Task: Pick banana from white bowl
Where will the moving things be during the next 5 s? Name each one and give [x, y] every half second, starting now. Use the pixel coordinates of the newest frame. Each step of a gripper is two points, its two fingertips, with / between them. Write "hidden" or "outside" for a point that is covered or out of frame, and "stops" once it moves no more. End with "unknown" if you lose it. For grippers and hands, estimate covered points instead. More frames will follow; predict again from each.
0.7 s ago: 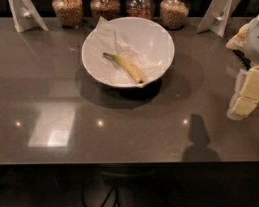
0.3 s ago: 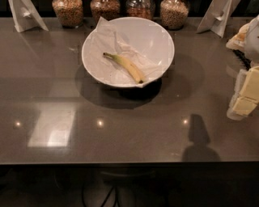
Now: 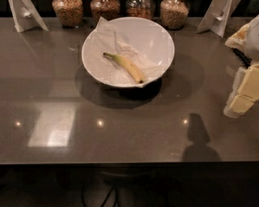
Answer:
robot gripper: [232, 116]/[228, 111] [203, 99]/[199, 94] [172, 80]/[170, 75] [158, 71]/[157, 66] [148, 69]/[146, 64] [138, 71]/[138, 66] [127, 73]/[129, 68] [126, 72]/[130, 63] [125, 75]/[132, 65] [124, 79]/[134, 68] [124, 81]/[134, 69]

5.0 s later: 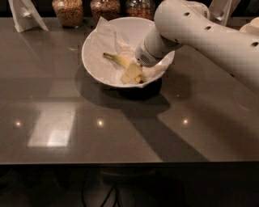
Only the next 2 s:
yellow banana: [127, 65] [127, 65] [128, 65] [128, 63] [128, 57]
robot gripper: [124, 81]/[134, 69] [126, 77]/[133, 67] [128, 72]/[133, 65] [130, 68]/[133, 62] [130, 63]/[133, 56]

